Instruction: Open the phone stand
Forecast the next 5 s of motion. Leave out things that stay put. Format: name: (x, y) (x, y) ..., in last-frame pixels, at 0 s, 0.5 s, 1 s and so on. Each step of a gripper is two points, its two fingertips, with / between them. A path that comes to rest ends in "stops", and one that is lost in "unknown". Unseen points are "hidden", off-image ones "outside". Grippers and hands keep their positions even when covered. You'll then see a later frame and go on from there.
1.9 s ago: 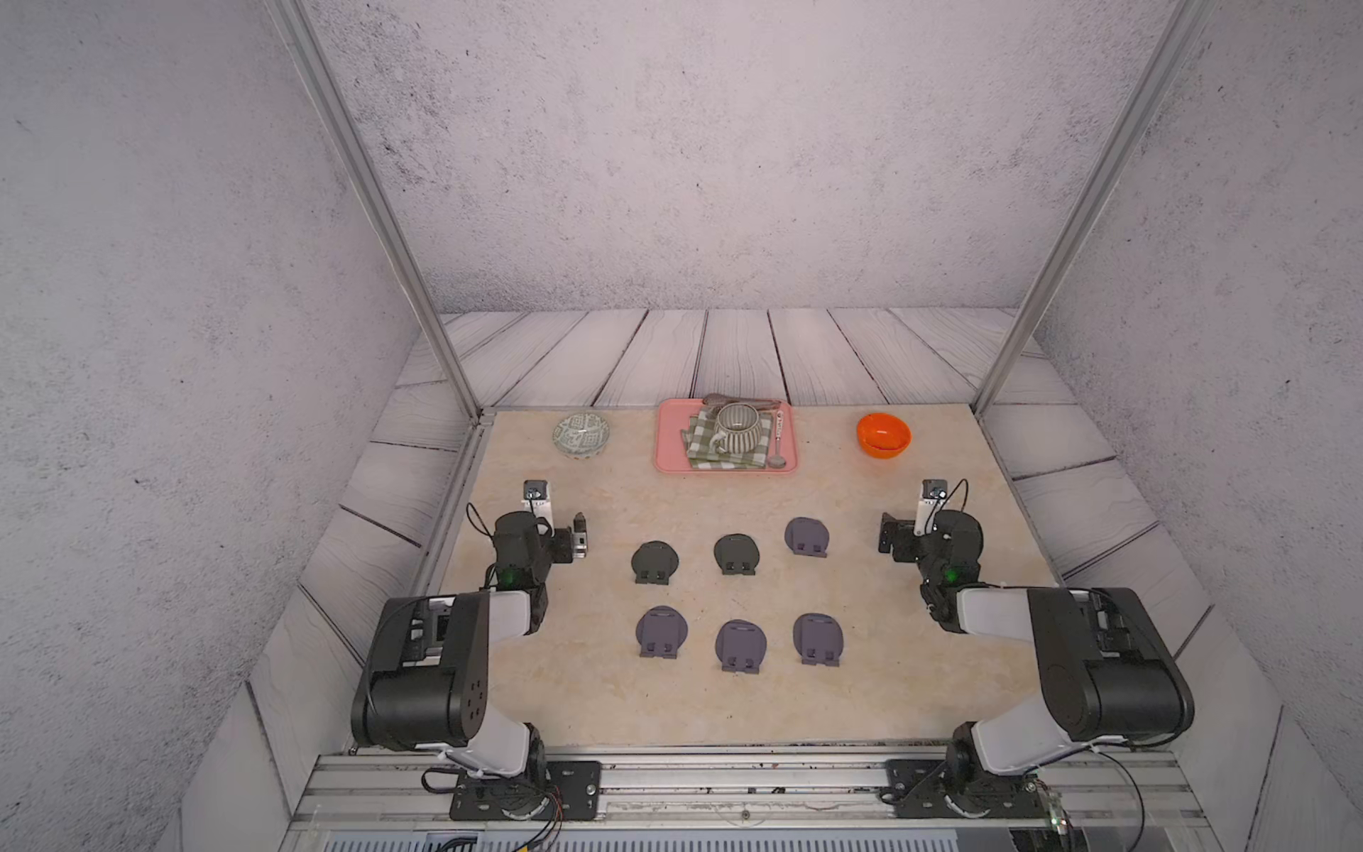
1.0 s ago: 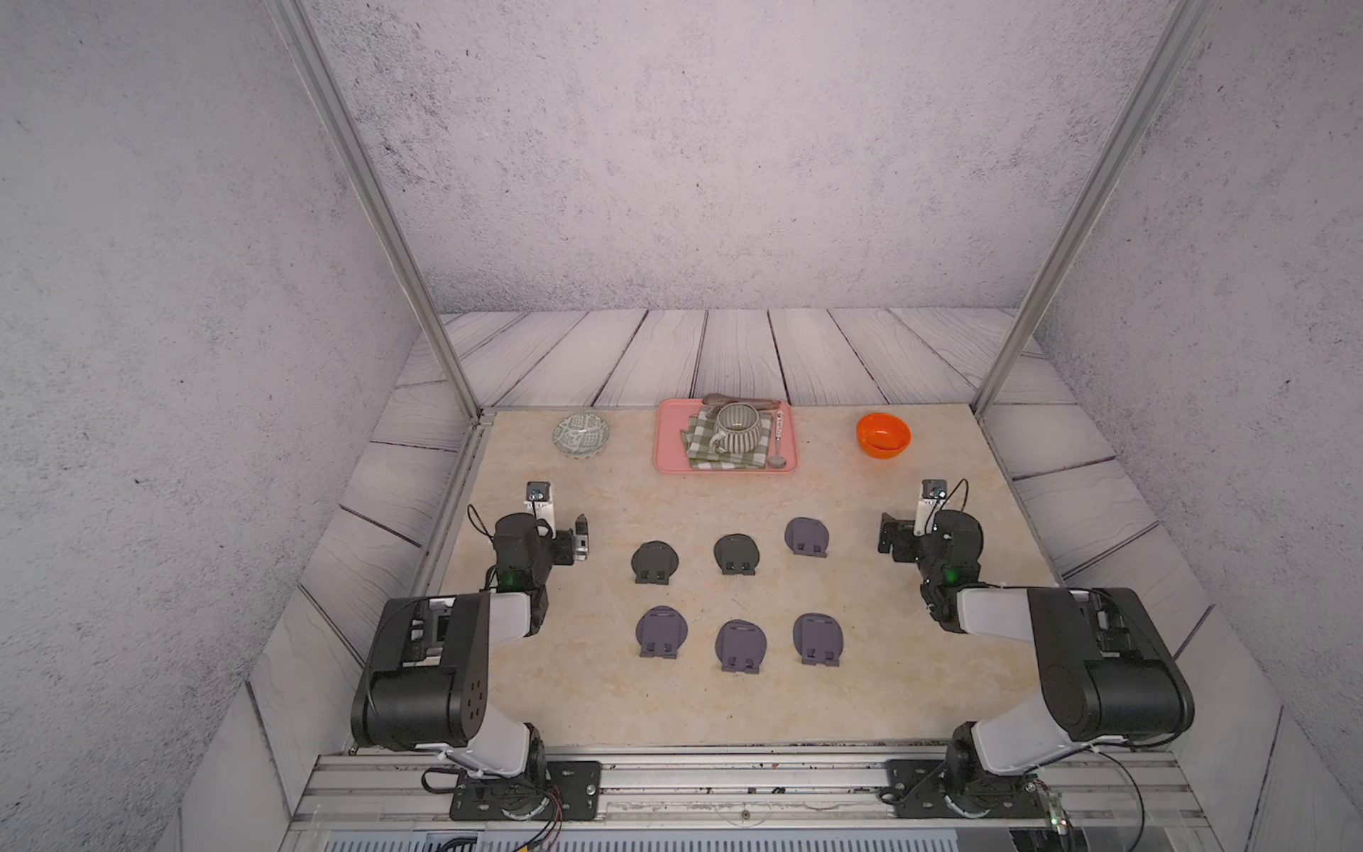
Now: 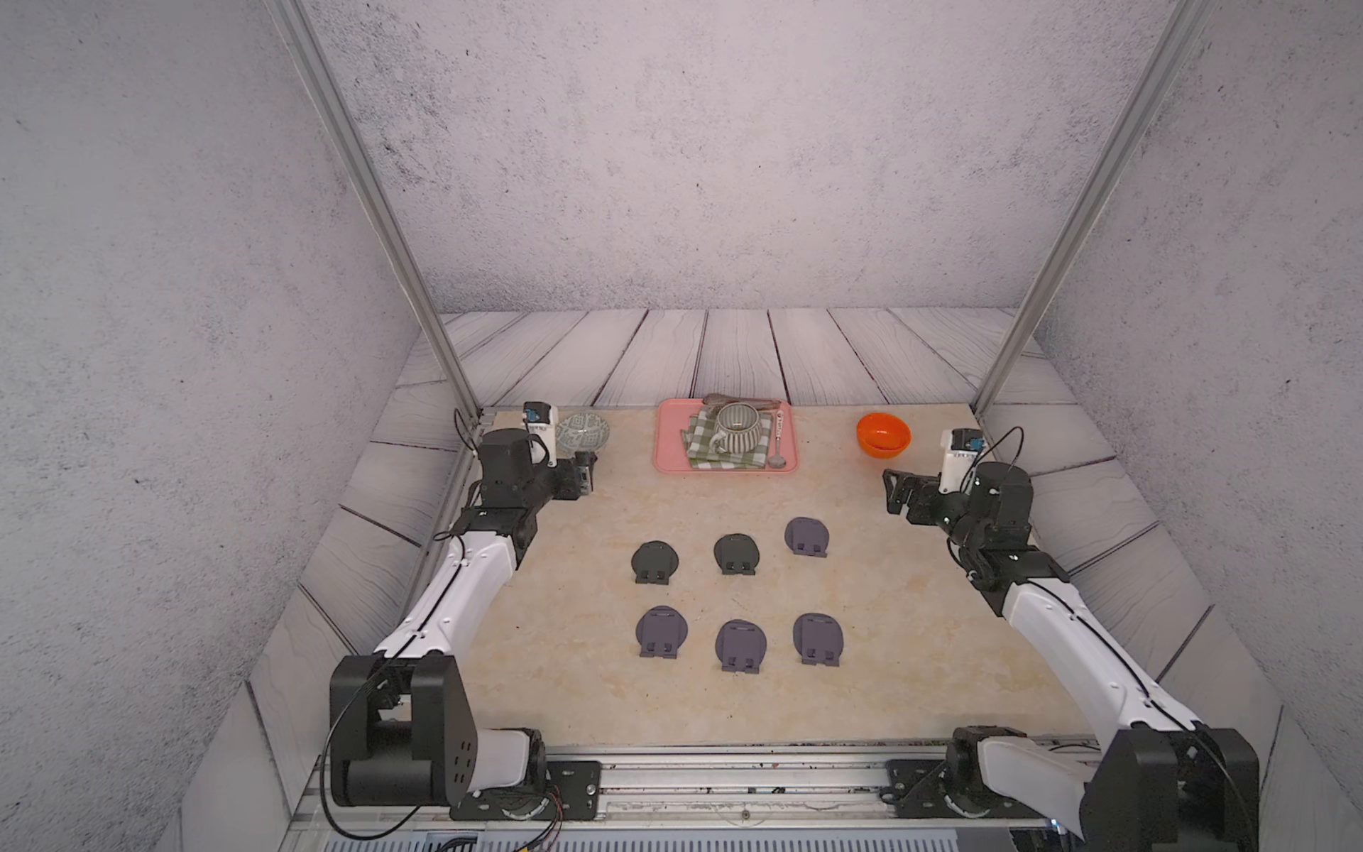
robot's left gripper: (554, 456)/(595, 457) (665, 505)/(696, 511) (713, 529)/(750, 536) (776, 587)/(805, 592) (792, 601)/(820, 604) (803, 609)/(829, 610) (803, 612)/(829, 613) (807, 619)/(832, 621) (814, 624)/(832, 625) (820, 628)/(831, 628) (826, 633)/(826, 633)
robot's right gripper: (887, 472)/(938, 477) (893, 497)/(942, 503) (892, 516)/(940, 525) (887, 543)/(932, 553) (879, 557)/(919, 570) (876, 561)/(916, 574) stops

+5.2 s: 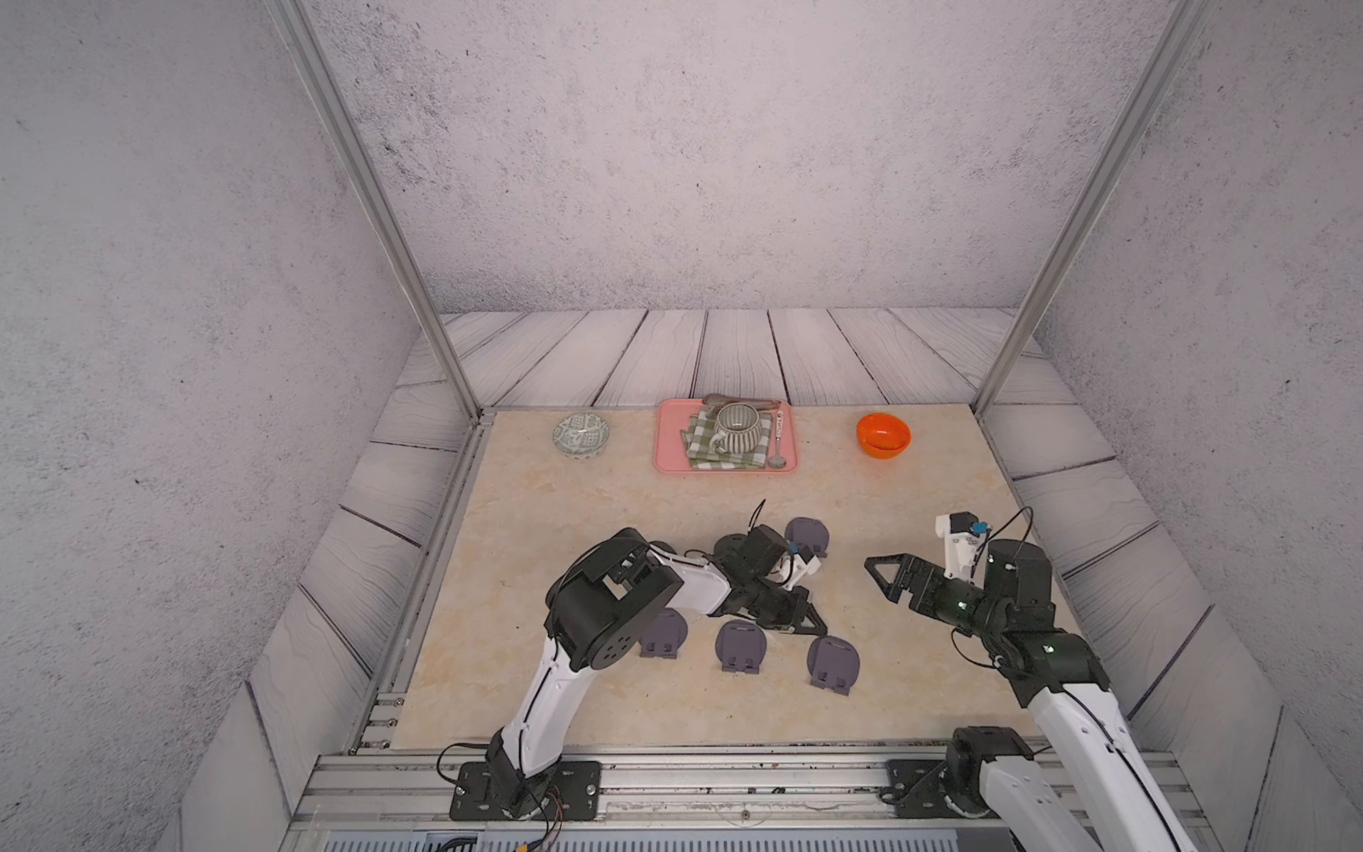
robot's left gripper: (826, 634)/(826, 634) (814, 614)/(823, 613) (812, 632)/(828, 631) (824, 648)/(841, 649) (827, 647)/(844, 648) (823, 641)/(841, 642) (824, 649)/(841, 650) (834, 653)/(850, 653) (843, 646)/(859, 647) (841, 656)/(848, 656) (847, 658)/(847, 658)

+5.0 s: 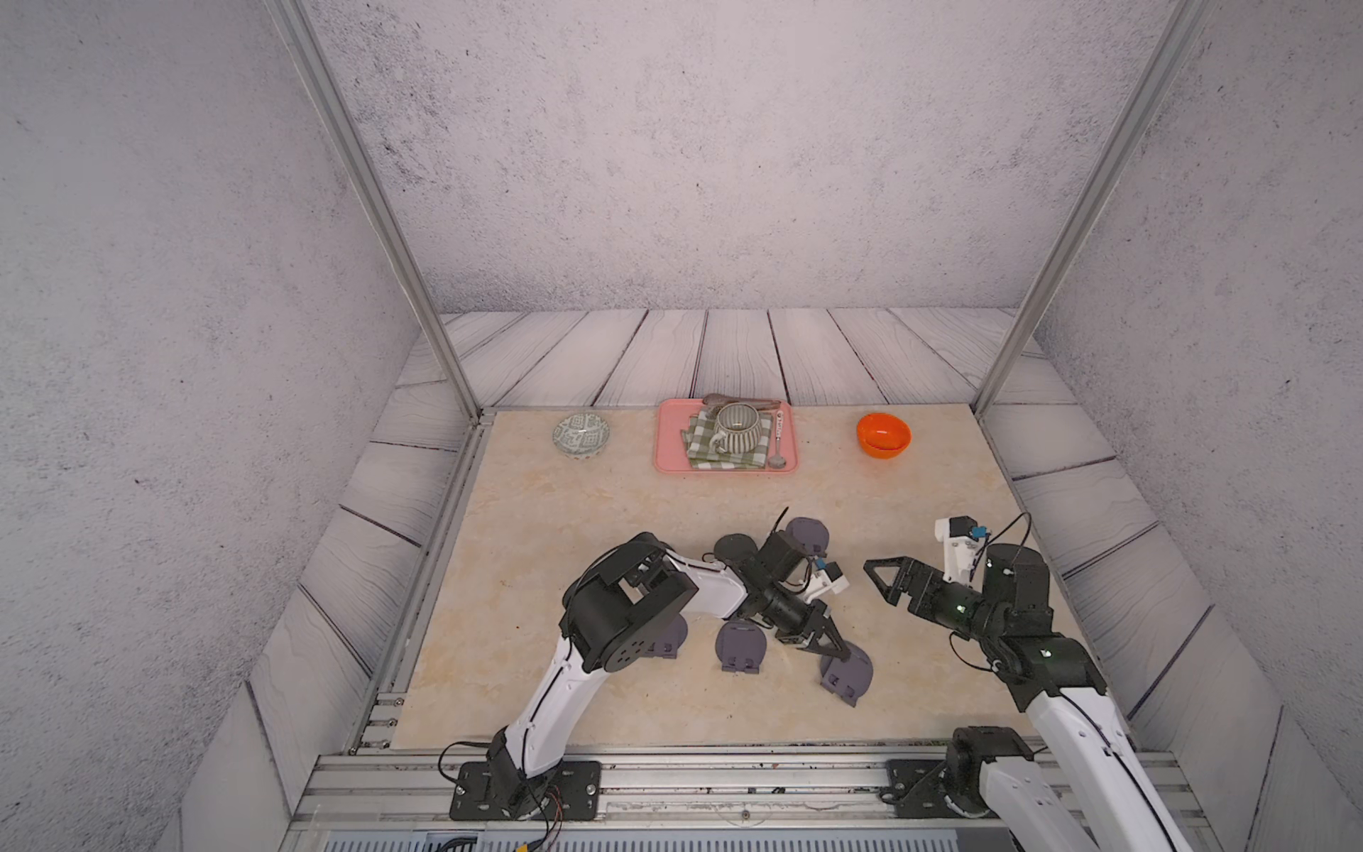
purple folding phone stand: (845, 673) (809, 581) (804, 539) (799, 537) (797, 537) (794, 538) (788, 538) (776, 530) (768, 517) stops
robot's left gripper: (847, 658)/(847, 658) (809, 567)/(809, 567) (797, 514)/(797, 514) (791, 520)/(791, 520) (787, 519)/(787, 519) (786, 521)/(786, 521) (782, 521)/(782, 521) (772, 514)/(772, 514) (773, 481)/(773, 481) (750, 504)/(750, 504) (746, 501)/(746, 501)
robot's right gripper: (869, 564)/(904, 580) (862, 551)/(892, 566) (861, 538)/(870, 543) (844, 537)/(847, 539) (827, 541)/(829, 541) (814, 541)/(817, 541) (802, 538)/(802, 538) (784, 538)/(784, 538) (772, 540)/(772, 540) (764, 551)/(764, 551) (762, 550)/(762, 550)

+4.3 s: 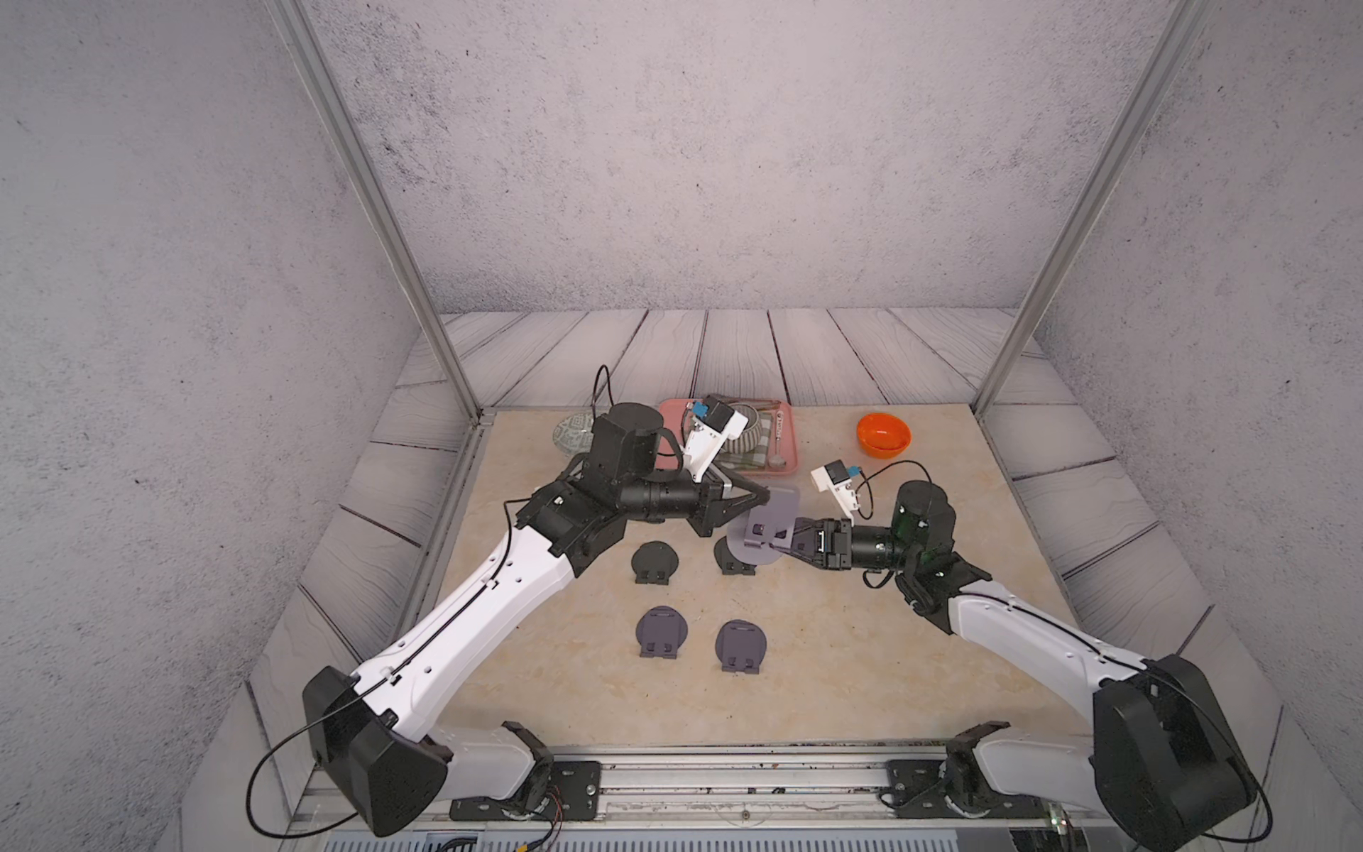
purple folding phone stand: (762, 524) (762, 522) (761, 520) (795, 531) (853, 550) (911, 579) (918, 591) stops
robot's left gripper: (765, 490)/(765, 490) (746, 501)/(746, 501) (751, 500)/(751, 500) (767, 500)/(767, 500) (835, 517)/(835, 517) (920, 548)/(920, 548) (937, 567)/(937, 567) (926, 565)/(935, 571) (849, 485)/(863, 489) (785, 513)/(801, 513) (787, 527)/(802, 526)
robot's right gripper: (770, 545)/(770, 545) (762, 552)/(762, 552) (761, 543)/(761, 544) (800, 523)/(805, 531) (896, 517)/(907, 526) (914, 521)/(926, 529) (913, 521)/(925, 531) (912, 521)/(924, 530) (911, 518)/(922, 527) (897, 520)/(909, 530) (888, 520)/(900, 531)

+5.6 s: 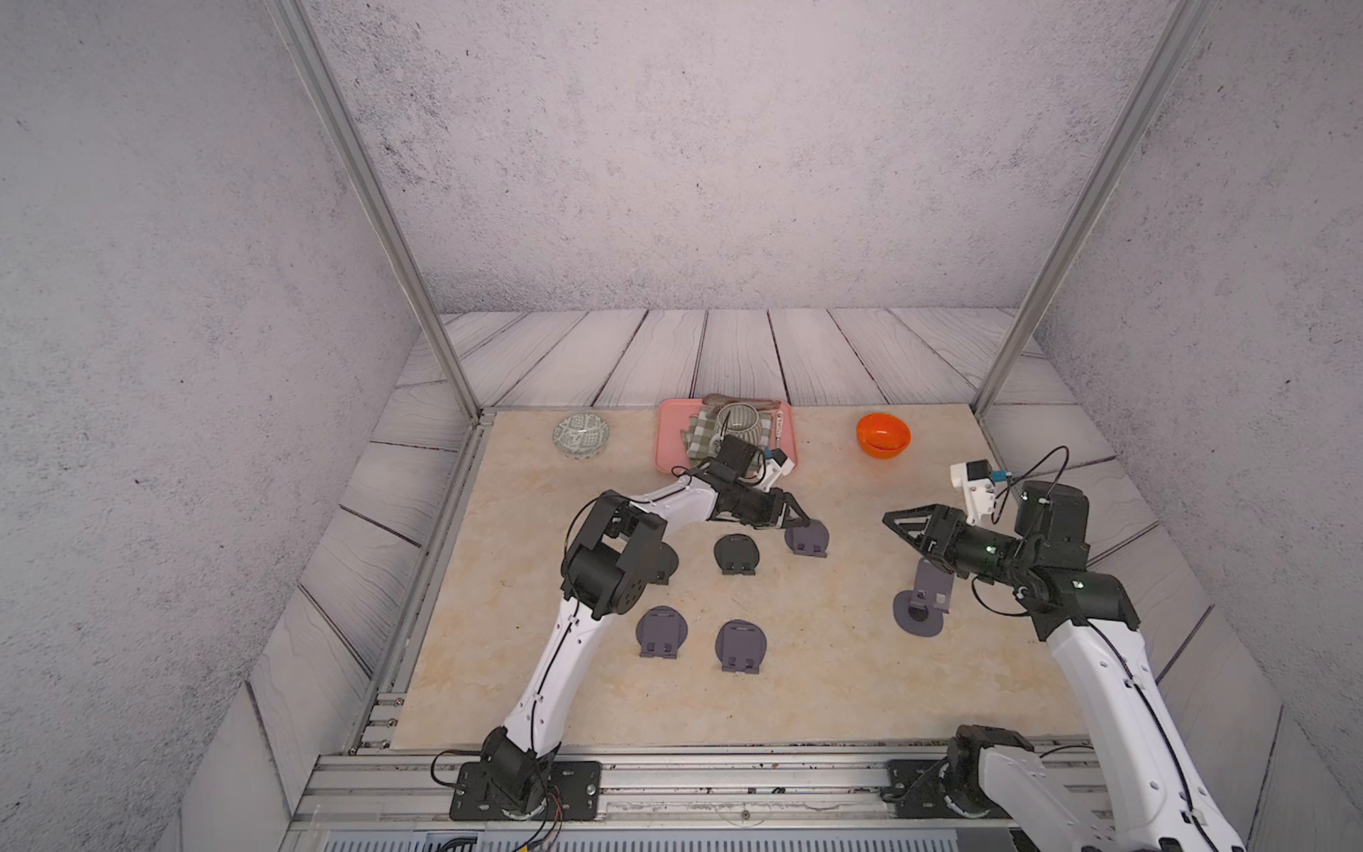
purple folding phone stand: (807, 537) (809, 537) (818, 535) (811, 535) (805, 496) (784, 537) (775, 539) (767, 541) (759, 537) (753, 515) (742, 509)
robot's left gripper: (797, 524)/(811, 523) (803, 529)/(816, 528) (816, 525)/(816, 525) (810, 524)/(810, 524) (797, 482)/(797, 482) (771, 521)/(771, 521) (767, 531)/(767, 531) (762, 531)/(762, 531) (755, 522)/(755, 522) (747, 492)/(747, 492) (738, 486)/(738, 486)
robot's right gripper: (887, 517)/(899, 528) (886, 518)/(899, 528) (886, 518)/(899, 528) (887, 518)/(900, 528) (884, 527)/(894, 536) (833, 539)/(840, 542) (805, 541)/(813, 542) (781, 538)/(787, 538) (772, 535)/(772, 535) (763, 517)/(763, 517) (754, 517)/(754, 517)

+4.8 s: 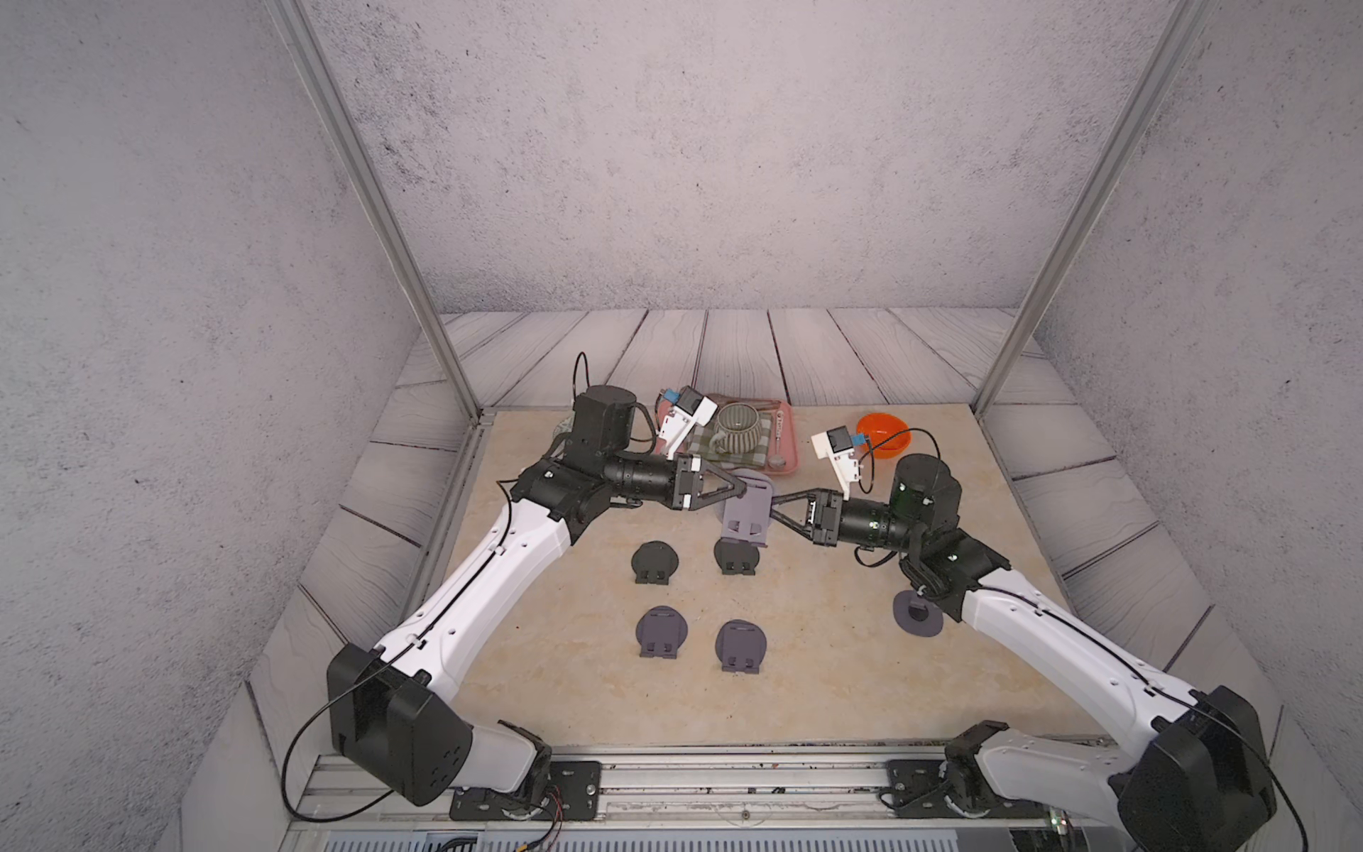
purple folding phone stand: (747, 507) (735, 511) (725, 522) (713, 537) (704, 552) (701, 564) (716, 587) (719, 581) (720, 573) (720, 565) (718, 560)
robot's left gripper: (743, 484)/(743, 484) (733, 485)/(733, 485) (739, 454)/(739, 454) (707, 505)/(707, 505) (693, 524)/(693, 524) (677, 543)/(677, 543) (658, 409)/(658, 409) (684, 462)/(702, 479) (695, 520)/(711, 533) (701, 532)/(717, 543) (719, 543)/(722, 546)
robot's right gripper: (759, 514)/(759, 514) (747, 519)/(748, 519) (747, 509)/(747, 509) (734, 543)/(734, 543) (728, 556)/(728, 556) (719, 571)/(720, 571) (733, 602)/(733, 603) (740, 594)/(740, 594) (737, 577)/(738, 577) stops

